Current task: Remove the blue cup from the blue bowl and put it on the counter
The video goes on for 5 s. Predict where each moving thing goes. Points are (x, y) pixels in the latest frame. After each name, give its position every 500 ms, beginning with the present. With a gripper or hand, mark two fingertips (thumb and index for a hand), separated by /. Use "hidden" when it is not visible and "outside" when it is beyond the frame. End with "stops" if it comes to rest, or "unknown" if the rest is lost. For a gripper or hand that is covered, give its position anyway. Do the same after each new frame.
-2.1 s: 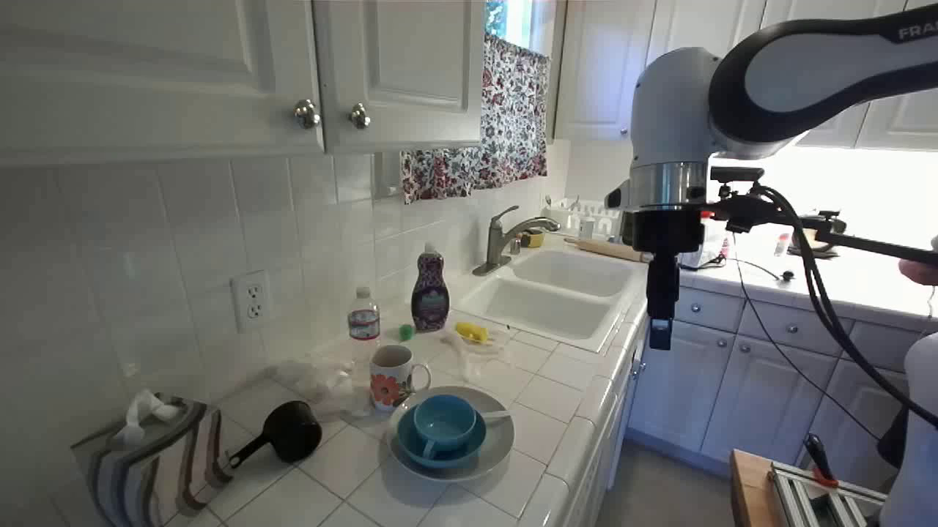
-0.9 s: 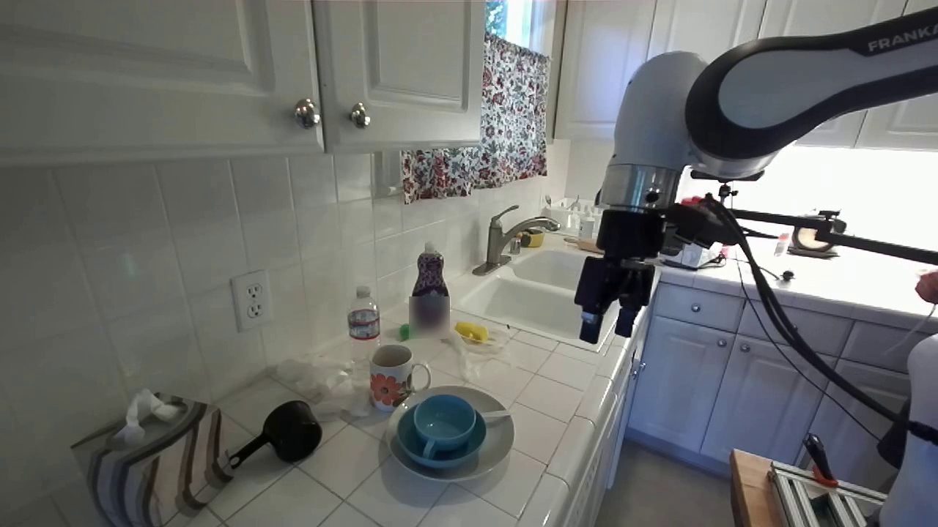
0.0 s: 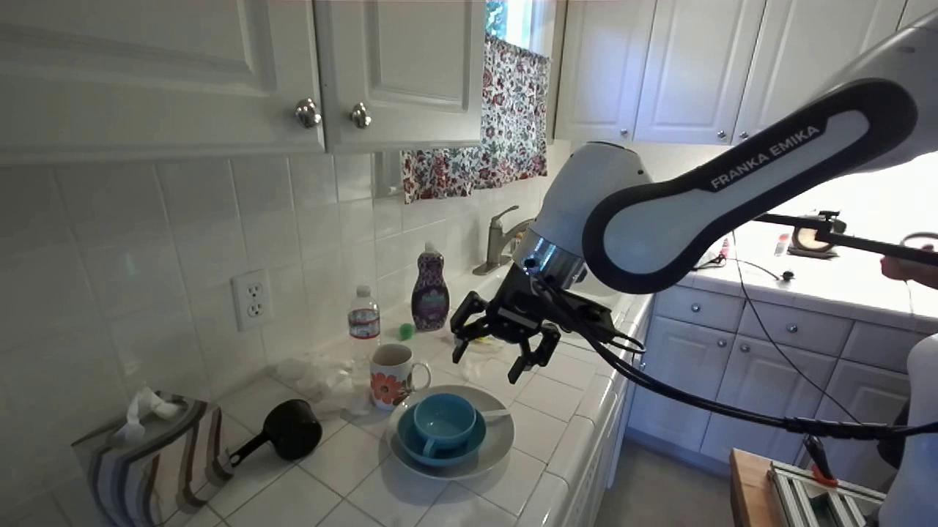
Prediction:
human hand: (894, 259)/(882, 268) (883, 256)/(871, 265) (878, 268)/(865, 277) (873, 284)/(861, 292) (880, 290)/(869, 300) (890, 283)/(879, 292) (890, 279)/(880, 288) (889, 277)/(878, 286) (896, 267)/(886, 276) (911, 260)/(901, 269) (926, 256)/(917, 266)
gripper: (508, 379)/(457, 360) (506, 378)/(455, 356) (495, 409)/(442, 384) (473, 426)/(418, 407) (451, 440)/(402, 425) (435, 456)/(395, 444) (433, 454)/(396, 441) (421, 452)/(409, 448) (419, 452)/(412, 449) (416, 446)/(410, 444) (409, 435)/(402, 433)

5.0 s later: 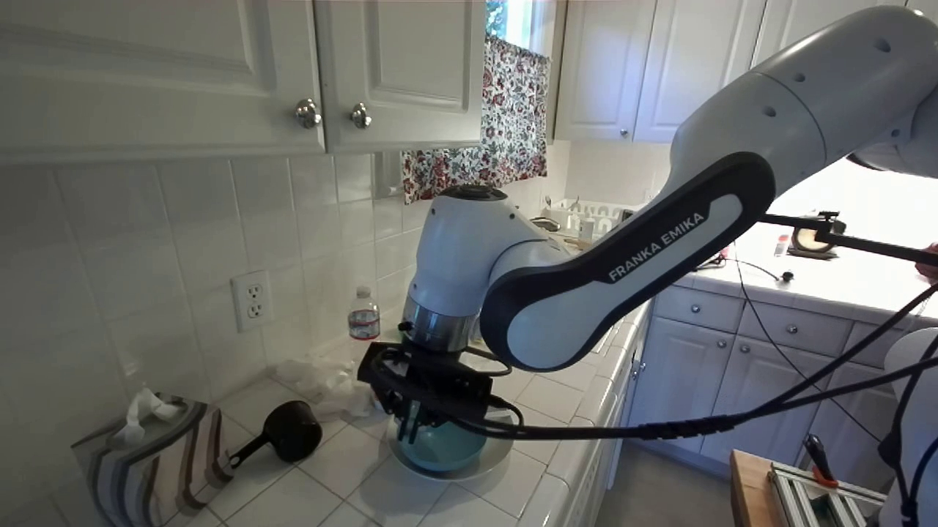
blue cup: (429, 414) (397, 424) (371, 452) (384, 454) (364, 463) (335, 474) (306, 486) (296, 497) (291, 506) (290, 511) (289, 514)
human hand: (926, 256)/(917, 266) (926, 265)/(918, 275) (919, 269)/(909, 278) (882, 246)/(870, 257) (881, 250)/(869, 261) (888, 260)/(877, 270) (896, 269)/(886, 280) (897, 276)/(888, 286) stops
gripper: (409, 435)/(402, 433) (381, 449)/(373, 448) (388, 492)/(379, 494) (406, 488)/(398, 490) (410, 492)/(402, 495) (366, 516)/(358, 520) outside outside outside outside outside

